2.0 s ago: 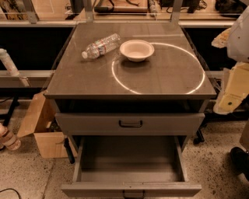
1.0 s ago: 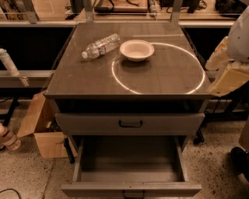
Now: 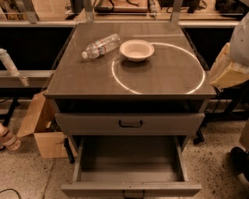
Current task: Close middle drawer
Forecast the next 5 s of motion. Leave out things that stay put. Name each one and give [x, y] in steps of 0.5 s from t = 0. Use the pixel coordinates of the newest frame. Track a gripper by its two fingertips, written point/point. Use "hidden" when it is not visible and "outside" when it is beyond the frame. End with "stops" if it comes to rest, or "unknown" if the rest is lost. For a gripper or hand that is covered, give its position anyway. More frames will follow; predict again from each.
robot gripper: [209, 78]/[211, 84] [211, 87]/[213, 93] [213, 99]/[215, 105] [214, 110]/[216, 115] [215, 120]/[217, 126] [215, 130]/[217, 136] [215, 140]/[217, 145] [213, 148]/[215, 154] [209, 157]/[211, 162] [205, 165]/[207, 170] [201, 172]/[203, 177]

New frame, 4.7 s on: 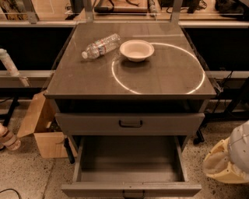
robot gripper: [203, 168]/[206, 173] [200, 174]/[202, 179] [196, 180]/[199, 185] [193, 185]/[195, 191] [188, 189]/[189, 195] [184, 191]/[185, 196] [184, 192]/[185, 197] [179, 192]/[181, 197] [172, 191]/[174, 196] [170, 192]/[171, 197] [167, 193]/[168, 197]

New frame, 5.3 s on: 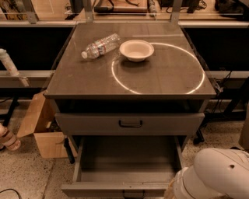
robot gripper: [165, 194]/[167, 197] [163, 194]/[164, 197] [160, 194]/[161, 197] [158, 194]/[159, 197] [157, 194]/[158, 197] [156, 194]/[158, 197] [156, 193]/[157, 197] [156, 193]/[158, 197] [156, 193]/[158, 197] [154, 192]/[155, 196] [152, 187]/[153, 192]

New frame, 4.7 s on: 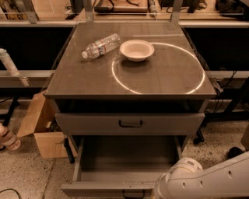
grey drawer with black handle: [131, 166] [131, 161] [131, 157] [131, 153] [131, 150] [130, 147] [130, 147] [130, 146] [130, 144] [130, 141] [130, 141]
robot gripper: [153, 191]/[154, 196] [151, 186]/[152, 190] [149, 180]/[150, 184] [147, 174]/[149, 177] [146, 168]/[147, 172] [144, 164]/[146, 168] [144, 163]/[146, 166] [144, 161]/[145, 165] [143, 157]/[145, 161] [143, 153]/[144, 157] [142, 152]/[144, 155]

